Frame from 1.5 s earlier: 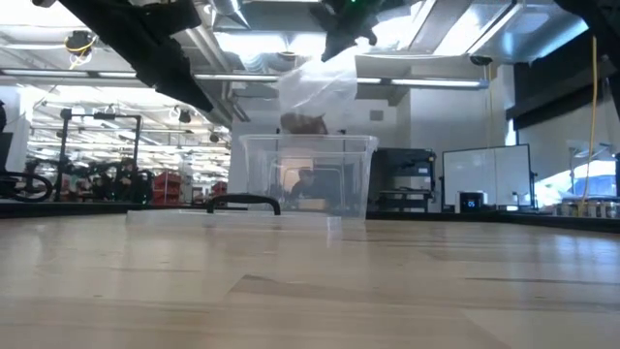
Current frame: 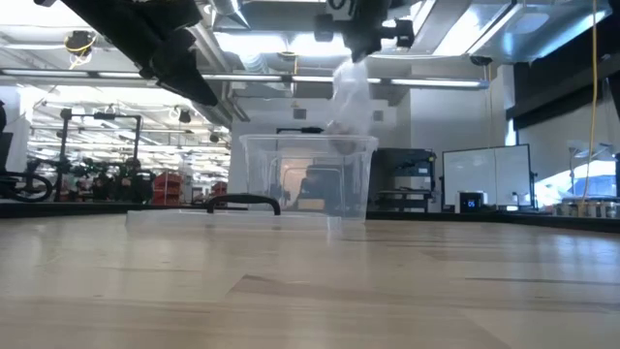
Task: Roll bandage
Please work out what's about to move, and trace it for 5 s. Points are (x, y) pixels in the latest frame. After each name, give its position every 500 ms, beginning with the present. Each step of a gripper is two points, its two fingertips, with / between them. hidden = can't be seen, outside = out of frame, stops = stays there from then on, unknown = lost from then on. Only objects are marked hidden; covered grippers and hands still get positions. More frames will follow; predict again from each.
clear plastic bag with bandage: (349, 109) (348, 126) (347, 144) (344, 168) (342, 173) stops
clear lid with black handle: (233, 217) (232, 218) (231, 218) (229, 218) (229, 218) (229, 218) (229, 218) (229, 218) (229, 218) (229, 218) (231, 194)
robot's left gripper: (209, 101)/(215, 102) (211, 97)/(216, 98) (211, 97)/(216, 98) (212, 97)/(216, 97) (221, 83)/(222, 85) (228, 98)/(232, 101) (213, 118)/(216, 120) (178, 110)/(181, 107) (178, 140)/(178, 133) (233, 175)/(230, 180) (238, 211)/(236, 217)
robot's right gripper: (355, 61)/(356, 61) (349, 82)/(349, 82) (352, 85)/(353, 85) (363, 129)/(366, 130) (353, 110)/(374, 109) (324, 134)/(341, 136) (333, 127)/(347, 128) (341, 67)/(354, 71) (352, 96)/(366, 109) (350, 112)/(364, 127) (349, 154)/(363, 165)

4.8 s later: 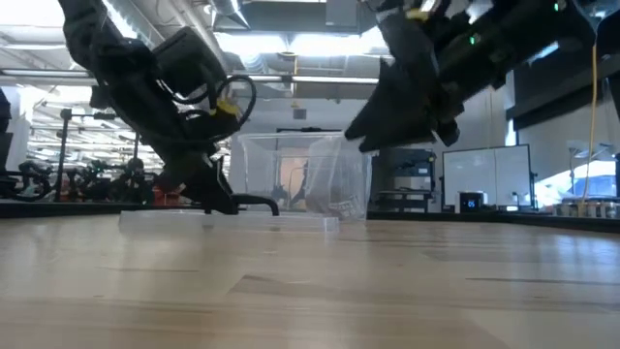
clear lid with black handle: (229, 218) (236, 157) (242, 96) (256, 53) (295, 83) (299, 107) (303, 127) (311, 135) stops
robot's left gripper: (235, 207)/(233, 215) (242, 210)/(242, 212) (237, 182)/(237, 182) (262, 19)/(262, 19) (288, 62)/(288, 63) (300, 83)/(300, 84) (302, 126)/(301, 126) (309, 138)/(308, 139) (307, 141)/(306, 142) (307, 123)/(306, 128) (296, 102)/(296, 106)
robot's right gripper: (346, 134)/(361, 147) (350, 157)/(362, 168) (406, 121)/(410, 135) (444, 50)/(439, 78) (399, 39)/(401, 56) (385, 77)/(388, 89) (390, 81)/(392, 93) (392, 83)/(393, 94) (389, 79)/(393, 94) (377, 27)/(381, 45) (366, 62)/(376, 65)

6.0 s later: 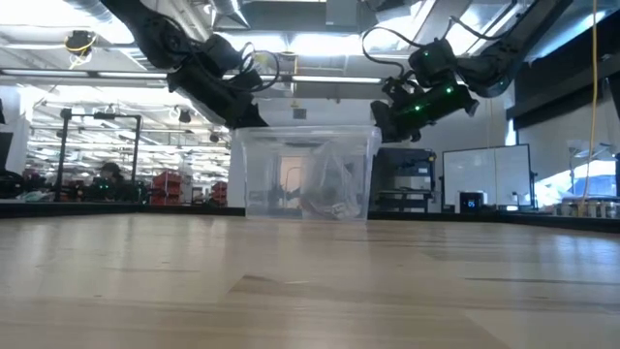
robot's left gripper: (269, 151)/(271, 151) (270, 104)/(275, 105) (265, 149)/(270, 150) (266, 136)/(271, 137) (268, 105)/(271, 104) (247, 84)/(245, 79) (184, 72)/(182, 69) (167, 80)/(166, 79) (161, 92)/(161, 92) (164, 89)/(164, 89) (168, 89)/(167, 89)
robot's right gripper: (363, 151)/(364, 151) (354, 131)/(357, 132) (356, 141)/(363, 144) (360, 130)/(366, 134) (356, 95)/(363, 105) (366, 49)/(366, 62) (417, 78)/(417, 79) (457, 85)/(457, 86) (475, 100)/(475, 100) (485, 94)/(485, 94) (486, 93)/(486, 94)

